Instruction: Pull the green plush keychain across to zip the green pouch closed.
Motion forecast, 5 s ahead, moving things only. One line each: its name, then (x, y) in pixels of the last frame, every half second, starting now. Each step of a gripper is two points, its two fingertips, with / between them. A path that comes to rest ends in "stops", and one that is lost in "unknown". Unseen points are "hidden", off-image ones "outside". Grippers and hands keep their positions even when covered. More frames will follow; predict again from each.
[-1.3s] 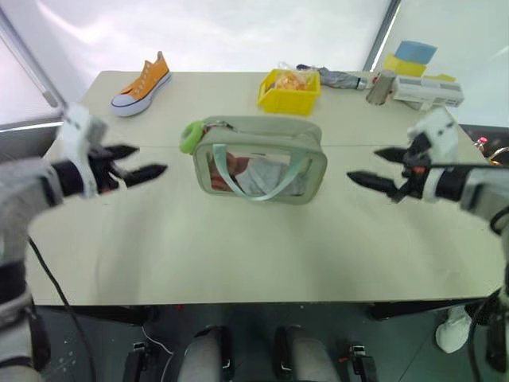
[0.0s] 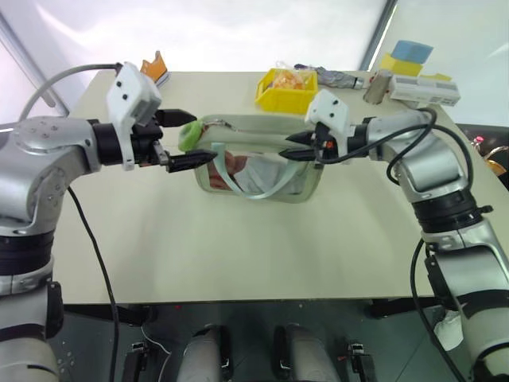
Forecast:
green zippered pouch: (258, 158) (258, 169) (259, 177) (258, 182) (256, 181) (251, 178) (251, 177) (251, 177) (251, 177) stops
green plush keychain: (190, 135) (185, 147) (185, 161) (185, 168) (183, 163) (207, 149) (231, 144) (234, 145) (234, 144) (236, 143) (236, 140)
left gripper: (197, 119)/(218, 154) (147, 112)/(173, 144) (148, 127)/(172, 157) (163, 140)/(182, 168) (182, 146)/(188, 161) (213, 138)/(213, 145) (191, 118)/(200, 146) (180, 138)/(191, 164) (192, 161)/(197, 167) (194, 160)/(199, 166) (196, 158)/(201, 165)
right gripper: (285, 138)/(278, 154) (289, 142)/(283, 154) (304, 155)/(300, 175) (311, 167)/(305, 182) (310, 168)/(303, 177) (305, 164)/(297, 173) (304, 162)/(296, 171) (304, 160)/(296, 169) (290, 155)/(283, 167) (258, 143)/(255, 159) (236, 135)/(232, 145)

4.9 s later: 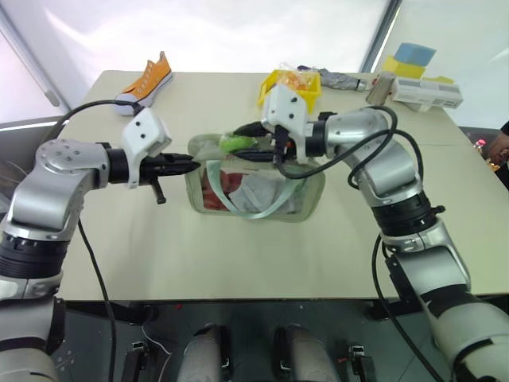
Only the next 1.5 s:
green plush keychain: (237, 142) (304, 102) (336, 157) (331, 189)
right gripper: (232, 133)/(232, 154) (305, 95)/(302, 106) (335, 153)/(333, 159) (331, 180)/(326, 193)

